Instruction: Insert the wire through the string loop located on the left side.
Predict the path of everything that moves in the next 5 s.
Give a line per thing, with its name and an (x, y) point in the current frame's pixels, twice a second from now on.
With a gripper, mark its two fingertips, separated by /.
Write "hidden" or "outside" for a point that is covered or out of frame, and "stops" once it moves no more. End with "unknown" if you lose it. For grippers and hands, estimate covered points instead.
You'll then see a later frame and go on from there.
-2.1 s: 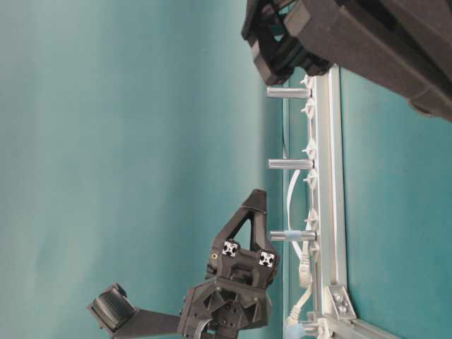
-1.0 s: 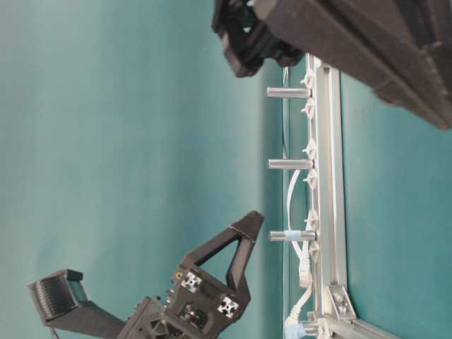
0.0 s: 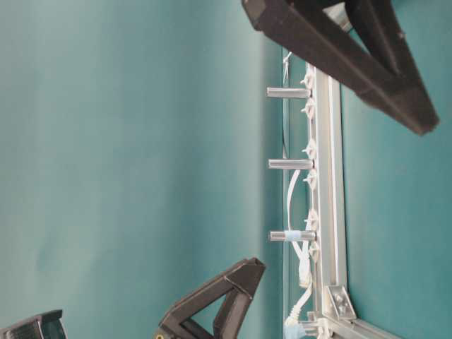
left gripper: (261, 262)/(252, 260) (266, 273)/(255, 270) (272, 284)/(258, 280) (275, 291)/(260, 286) (275, 291)/(260, 286) (275, 291)/(260, 286) (276, 291)/(260, 286) (277, 292)/(261, 287) (277, 292)/(261, 287) (279, 293)/(263, 287) (280, 294)/(264, 287)
right gripper: (429, 130)/(377, 107) outside outside outside outside outside outside outside (451, 127)/(451, 125) (451, 132)/(451, 132) (451, 132)/(450, 133)

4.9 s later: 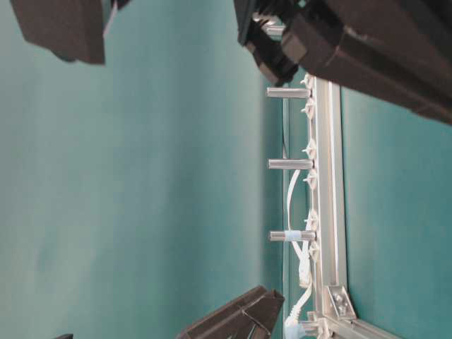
black wire with USB plug: hidden (441, 131) (430, 136) (423, 140) (423, 140) (416, 145) (409, 150) (411, 165) (418, 186) (425, 208) (428, 228)
right gripper: (451, 129)/(451, 129) (448, 141)/(442, 145) (437, 147)/(431, 153) (431, 150)/(424, 157) (431, 151)/(424, 157) (424, 158)/(416, 165) (417, 166)/(409, 173) (418, 205)/(410, 210) (424, 262)/(416, 265) (430, 319)/(422, 319) (425, 338)/(416, 338)

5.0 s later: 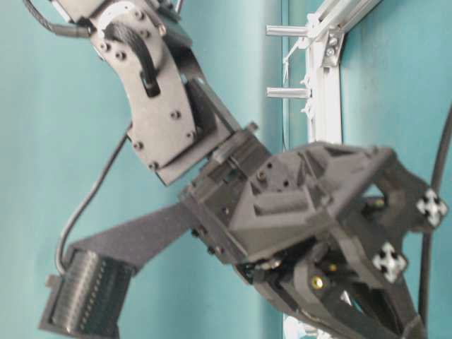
black wire with USB plug: (428, 227) (426, 233) (425, 233) (424, 232) (423, 230) (419, 225) (417, 220) (431, 239) (435, 241) (436, 243) (431, 250)
right gripper: (425, 338)/(417, 338) (421, 338)/(412, 338) (421, 338)/(412, 338) (420, 338)/(412, 338) (420, 338)/(412, 338) (420, 338)/(412, 338) (418, 338)/(410, 338) (415, 338)/(408, 338) (443, 338)/(401, 338) (450, 338)/(394, 338) (451, 335)/(384, 330)

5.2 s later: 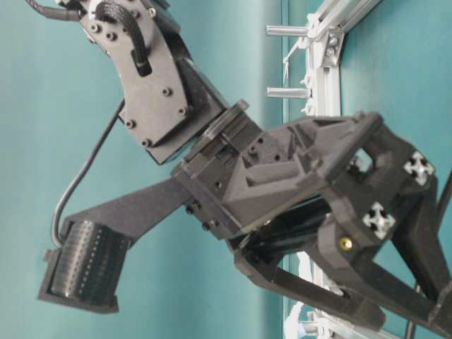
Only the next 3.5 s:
black wire with USB plug: (428, 254) (435, 279) (439, 300) hidden (449, 307) stops
right gripper: (451, 333)/(380, 325) (451, 330)/(381, 322) (451, 330)/(381, 322) (439, 332)/(371, 324) (404, 338)/(344, 327) (252, 285)/(210, 269) (203, 242)/(184, 232) (185, 231)/(176, 223)

